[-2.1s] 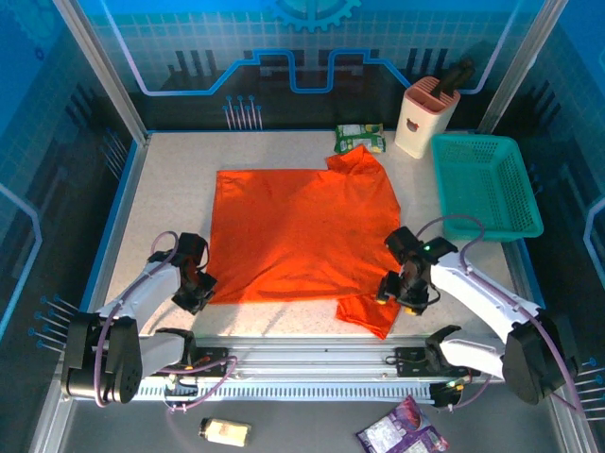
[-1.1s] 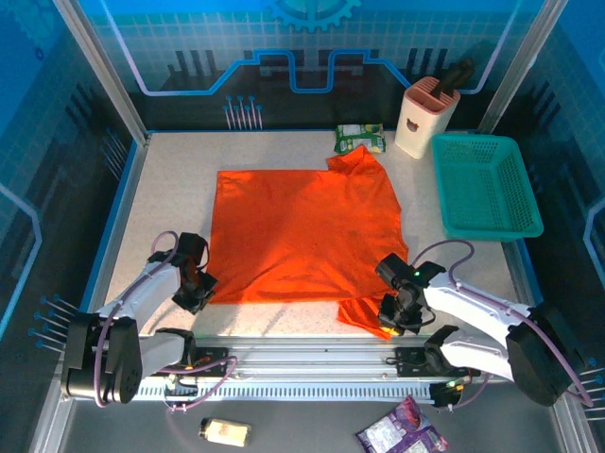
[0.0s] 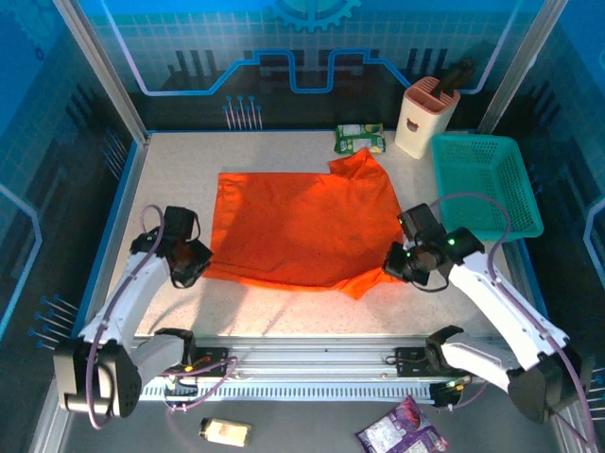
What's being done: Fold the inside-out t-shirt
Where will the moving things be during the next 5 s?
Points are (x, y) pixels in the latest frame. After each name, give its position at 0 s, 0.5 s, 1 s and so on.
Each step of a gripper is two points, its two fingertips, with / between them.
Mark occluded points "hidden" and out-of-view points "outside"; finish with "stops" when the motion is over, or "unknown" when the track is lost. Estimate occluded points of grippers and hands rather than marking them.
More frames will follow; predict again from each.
robot's left gripper: (203, 268)/(203, 268) (209, 250)/(209, 250) (212, 242)/(212, 242) (212, 235)/(215, 234) (209, 227)/(215, 223) (227, 264)/(230, 262) (224, 267)/(227, 265) (252, 243)/(259, 238) (330, 250)/(342, 245) (340, 260)/(354, 255) (354, 251)/(357, 249)
robot's right gripper: (388, 271)/(389, 271) (388, 244)/(388, 245) (385, 228)/(386, 228) (385, 221)/(387, 222) (376, 216)/(389, 221) (368, 245)/(390, 255) (377, 251)/(401, 263) (367, 237)/(387, 245) (380, 234)/(397, 242) (378, 233)/(388, 238) (381, 226)/(382, 227)

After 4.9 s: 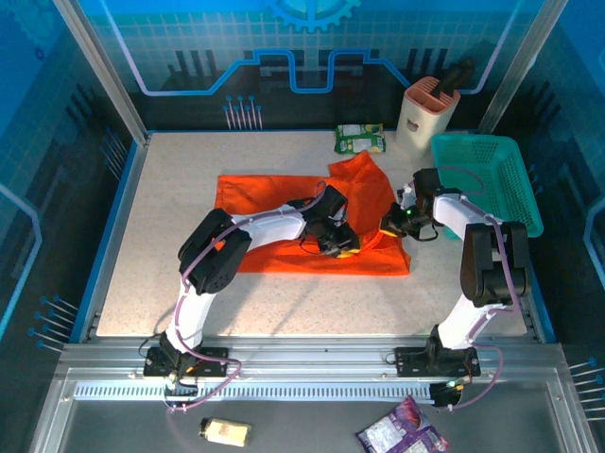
robot's left gripper: (351, 254)/(357, 251) (347, 240)/(348, 239) (327, 234)/(333, 231) (299, 229)/(305, 225) (277, 223)/(283, 219) (263, 225)/(269, 220) (261, 230)/(266, 225) (243, 243)/(249, 238) (224, 240)/(230, 235) (218, 239)/(223, 236) (212, 235)/(218, 230)
robot's right gripper: (381, 230)/(383, 231) (379, 222)/(382, 224) (375, 211)/(382, 216) (362, 220)/(381, 231) (332, 223)/(350, 235) (334, 207)/(351, 217) (330, 228)/(348, 239) (323, 223)/(339, 235) (321, 218)/(337, 229) (321, 227)/(337, 238) (334, 219)/(351, 230)

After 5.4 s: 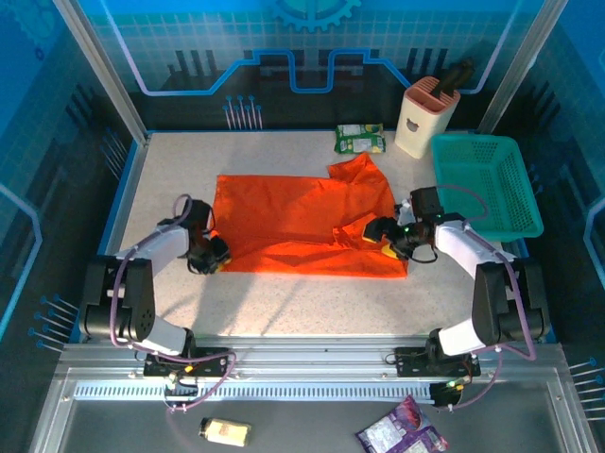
orange t-shirt: (308, 224) (308, 229) (308, 231) (308, 236) (306, 245) (305, 255) stops
robot's left gripper: (222, 265)/(227, 261) (218, 275)/(222, 271) (215, 251)/(219, 246) (213, 270)/(216, 265) (209, 291)/(213, 284) (204, 295)/(207, 286) (220, 261)/(225, 254) (224, 272)/(228, 267) (215, 284)/(220, 278) (214, 248)/(221, 241) (217, 224)/(223, 219)
robot's right gripper: (364, 237)/(382, 249) (373, 254)/(390, 269) (367, 232)/(383, 246) (364, 239)/(380, 254) (360, 259)/(376, 274) (362, 270)/(380, 285) (364, 266)/(383, 279) (365, 266)/(384, 279) (365, 267)/(385, 280) (366, 227)/(385, 234) (365, 191)/(373, 190)

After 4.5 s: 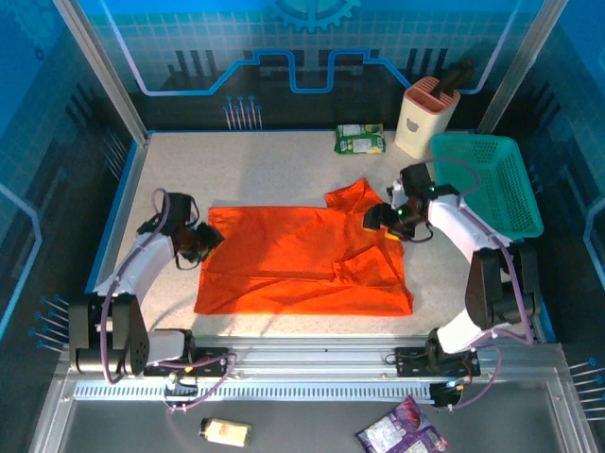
robot's left gripper: (214, 249)/(220, 242) (217, 224)/(223, 219) (220, 227)/(226, 221) (221, 227)/(227, 221) (221, 227)/(228, 221) (222, 228)/(228, 222) (218, 214)/(225, 209) (208, 208)/(216, 204) (208, 211)/(215, 208) (206, 214)/(213, 211) (212, 202)/(213, 201)
robot's right gripper: (366, 228)/(385, 235) (365, 191)/(373, 191) (357, 182)/(364, 181) (357, 181)/(366, 181) (360, 187)/(369, 186) (359, 183)/(366, 182) (361, 182)/(362, 182) stops

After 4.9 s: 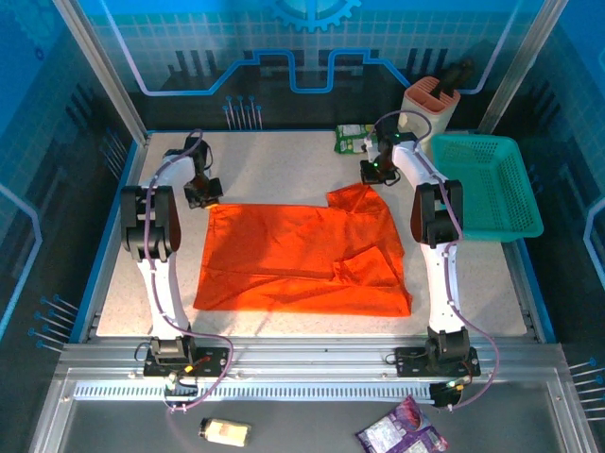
orange t-shirt: (304, 256) (302, 243) (300, 248) (299, 258) (299, 264) stops
robot's left gripper: (213, 206)/(213, 206) (208, 187)/(208, 187) (197, 206)/(197, 206) (198, 225)/(199, 225) (198, 235)/(198, 235) (196, 249)/(200, 246) (198, 240)/(204, 234) (208, 255)/(215, 251) (207, 266)/(211, 263) (206, 243)/(209, 240) (215, 260)/(216, 259)
robot's right gripper: (364, 183)/(365, 183) (370, 167)/(370, 167) (381, 188)/(382, 188) (385, 224)/(386, 224) (392, 244)/(393, 244) (390, 268)/(394, 269) (365, 250)/(378, 251) (315, 257)/(325, 256) (304, 266)/(311, 266) (309, 265)/(315, 265) (339, 244)/(349, 244)

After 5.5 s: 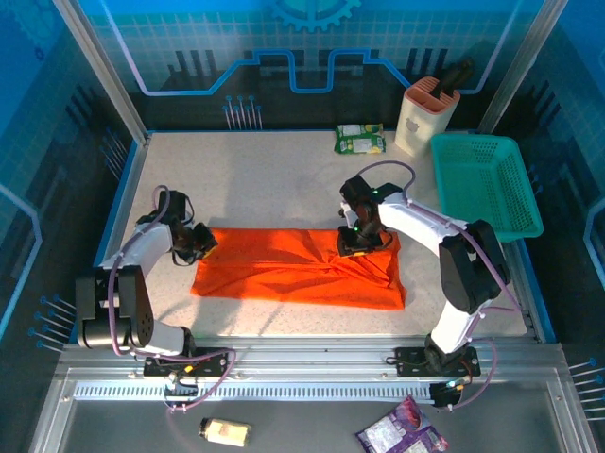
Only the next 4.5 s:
robot's left gripper: (211, 250)/(214, 247) (211, 251)/(214, 248) (212, 249)/(215, 247) (215, 245)/(218, 242) (225, 246)/(228, 243) (227, 244)/(231, 241) (231, 255)/(234, 253) (230, 265)/(232, 264) stops
robot's right gripper: (344, 255)/(354, 254) (341, 260)/(345, 259) (339, 269)/(339, 269) (321, 279)/(330, 279) (327, 267)/(337, 267) (322, 273)/(331, 273) (379, 243)/(387, 246) (389, 244)/(397, 249) (392, 240)/(392, 240) (395, 237)/(395, 237)

